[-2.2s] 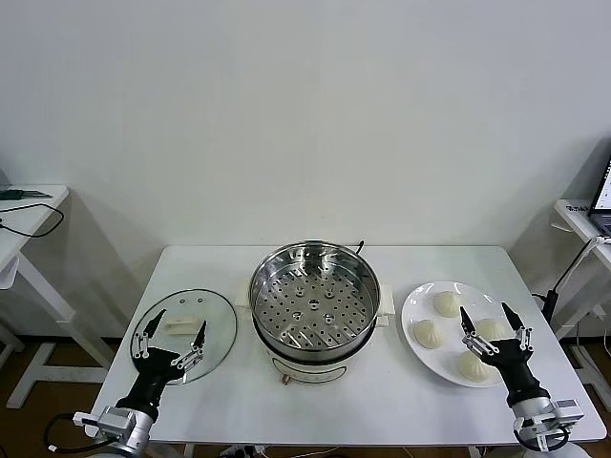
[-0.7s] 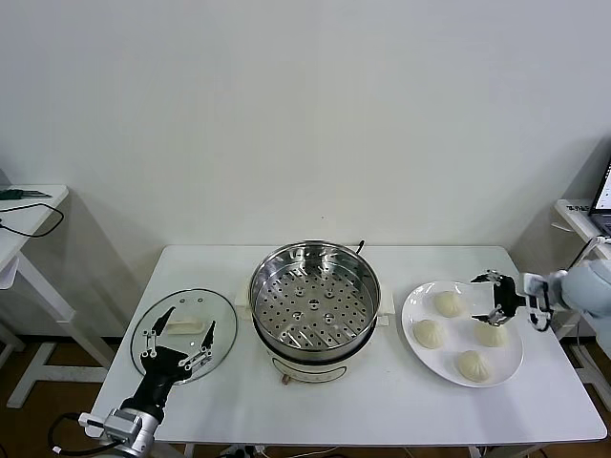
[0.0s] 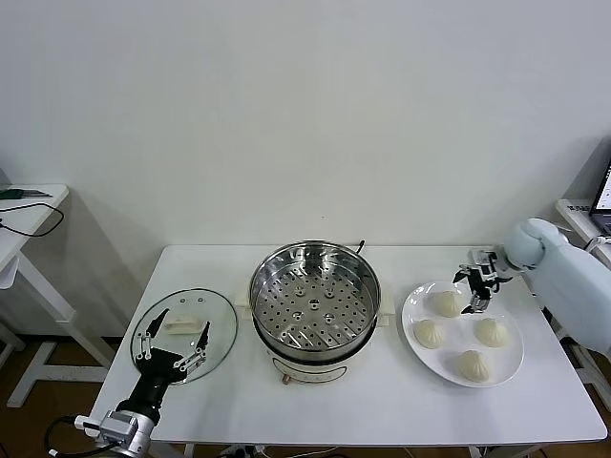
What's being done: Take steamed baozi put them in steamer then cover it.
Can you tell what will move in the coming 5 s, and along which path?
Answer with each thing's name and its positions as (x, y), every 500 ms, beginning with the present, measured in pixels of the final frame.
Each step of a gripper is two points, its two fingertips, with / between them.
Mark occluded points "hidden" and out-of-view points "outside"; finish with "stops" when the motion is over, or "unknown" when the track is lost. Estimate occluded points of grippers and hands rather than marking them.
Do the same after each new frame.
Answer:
white steamed baozi: (448, 303) (448, 303) (448, 303) (447, 303) (433, 270) (413, 245) (369, 253) (325, 262) (313, 270) (311, 275) (312, 275)
robot's left gripper: (165, 311)/(208, 324) (166, 315)/(209, 329) (166, 316)/(209, 329) (166, 315)/(209, 328) (161, 315)/(205, 328) (154, 317)/(198, 331) (146, 318)/(190, 333) (137, 317)/(181, 332) (134, 318)/(178, 332) (134, 318)/(178, 333) (141, 318)/(185, 333)
robot's right gripper: (457, 285)/(465, 315) (453, 290)/(461, 320) (452, 293)/(460, 320) (452, 291)/(460, 316) (446, 252)/(463, 278) (380, 234)/(412, 251) (331, 249)/(363, 255) (306, 262)/(337, 264) (303, 271)/(332, 273) (309, 263)/(344, 268) (380, 245)/(415, 267)

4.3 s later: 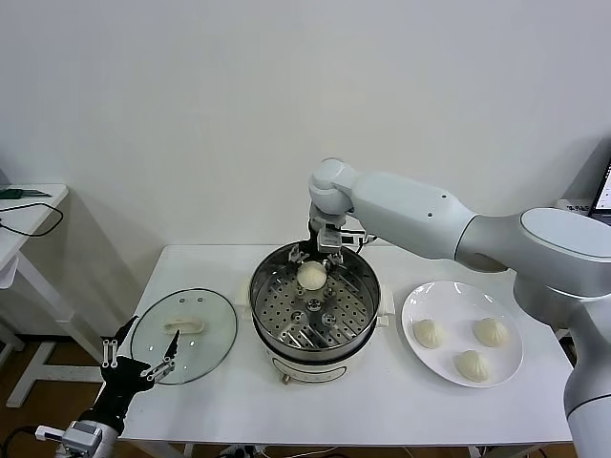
white steamed baozi: (429, 333) (429, 333) (429, 333) (429, 333) (429, 333) (429, 333) (432, 329) (438, 321) (432, 302) (389, 278) (332, 279)
robot's left gripper: (133, 318)/(178, 332) (138, 319)/(182, 334) (144, 319)/(188, 334) (149, 319)/(193, 334) (152, 320)/(196, 335) (151, 320)/(195, 336) (151, 320)/(194, 336) (152, 320)/(196, 335) (154, 317)/(198, 332) (151, 313)/(196, 329) (145, 310)/(190, 325)
robot's right gripper: (302, 271)/(337, 274) (343, 246)/(380, 259) (423, 271)/(450, 302) (441, 306)/(457, 339) (440, 317)/(450, 350) (434, 317)/(442, 349) (430, 322)/(437, 349) (437, 317)/(444, 344) (435, 280)/(444, 311) (378, 260)/(385, 294) (324, 274)/(330, 305)

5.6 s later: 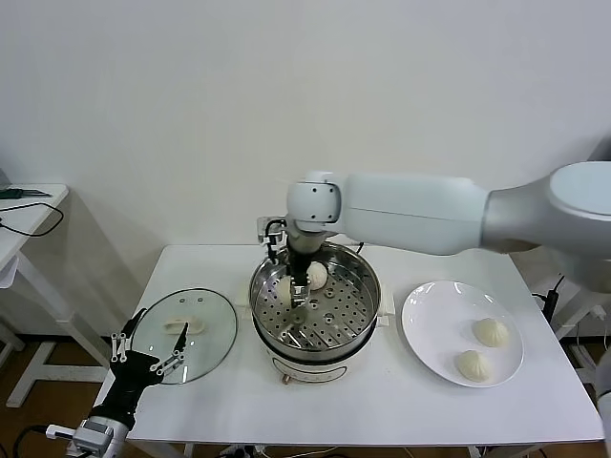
white steamed baozi: (290, 290) (282, 302) stops
white steamed baozi: (474, 365) (474, 365) (474, 365) (474, 365) (474, 365) (474, 365) (473, 365) (473, 365) (478, 341) (441, 285) (379, 251)
robot's left gripper: (141, 311)/(186, 325) (143, 312)/(188, 327) (143, 315)/(187, 329) (147, 318)/(191, 333) (150, 319)/(194, 335) (153, 319)/(197, 335) (153, 318)/(197, 334) (153, 317)/(198, 333) (157, 317)/(201, 333) (155, 316)/(199, 332) (149, 313)/(194, 329)
robot's right gripper: (292, 280)/(296, 309) (289, 278)/(293, 312) (359, 261)/(368, 295) (442, 302)/(456, 337) (472, 336)/(488, 372) (479, 346)/(495, 382) (474, 349)/(489, 384) (474, 352)/(486, 381) (478, 324)/(491, 354) (433, 250)/(456, 277) (357, 244)/(389, 257)

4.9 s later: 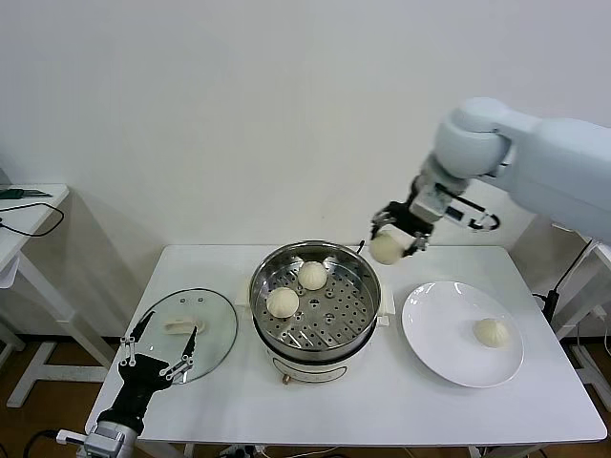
white steamed baozi: (386, 248) (337, 271) (319, 301) (315, 313) (313, 322) (310, 330) stops
robot's left gripper: (150, 314)/(195, 329) (144, 315)/(189, 330) (141, 314)/(185, 329) (137, 315)/(181, 329) (136, 315)/(181, 329) (138, 315)/(183, 329) (143, 315)/(187, 330) (148, 314)/(193, 330) (154, 314)/(199, 330) stops
robot's right gripper: (365, 241)/(397, 256) (320, 276)/(353, 281) (306, 306)/(339, 307) (304, 323)/(337, 323) (302, 331)/(335, 331) (297, 325)/(337, 326) (349, 290)/(390, 304) (439, 284)/(466, 319) (491, 304)/(508, 340) (498, 311)/(511, 344) (492, 320)/(504, 352)

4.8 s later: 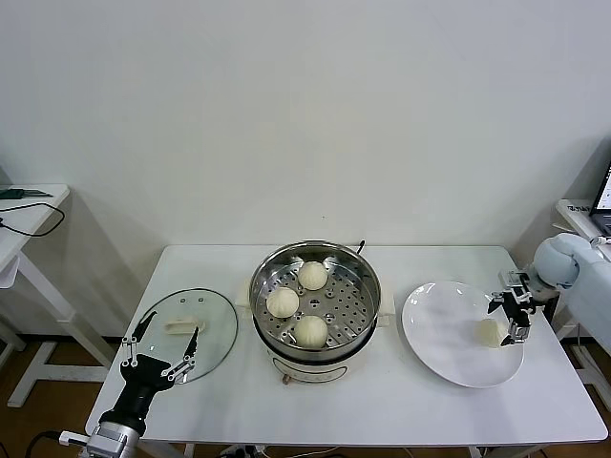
white steamed baozi: (491, 332) (491, 332) (491, 332) (494, 324) (489, 309) (442, 277) (383, 272) (350, 286) (346, 291) (341, 295) (339, 298)
robot's left gripper: (152, 314)/(196, 330) (154, 315)/(198, 331) (155, 315)/(199, 330) (158, 313)/(202, 329) (161, 310)/(205, 326) (159, 306)/(204, 323) (152, 301)/(197, 317) (143, 299)/(189, 314) (139, 299)/(185, 314) stops
robot's right gripper: (494, 316)/(507, 349) (492, 320)/(504, 352) (492, 323)/(503, 352) (495, 319)/(506, 347) (490, 292)/(501, 322) (439, 261)/(451, 293) (381, 255)/(391, 287) (351, 274)/(362, 305) (345, 279)/(355, 308) (342, 282)/(350, 310) (342, 284)/(350, 312)

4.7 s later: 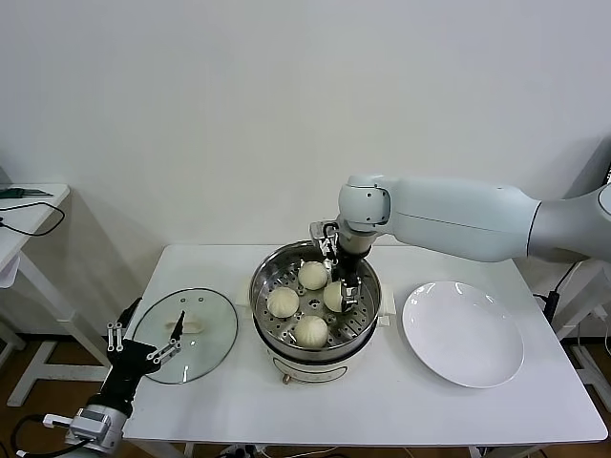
robot's left gripper: (137, 300)/(183, 314) (136, 300)/(181, 314) (135, 299)/(181, 313) (126, 291)/(174, 303) (113, 283)/(162, 293) (104, 279)/(154, 288) (123, 298)/(164, 315) (166, 319)/(183, 341) (175, 319)/(186, 342) (177, 307)/(187, 328) (180, 296)/(188, 317)
robot's right gripper: (342, 282)/(350, 310) (342, 282)/(351, 313) (352, 262)/(362, 295) (368, 218)/(364, 253) (417, 170)/(388, 198) (463, 246)/(423, 255) (492, 278)/(450, 276) (501, 288)/(458, 283) (499, 294)/(457, 288) (496, 296)/(454, 291) (494, 297)/(452, 293)

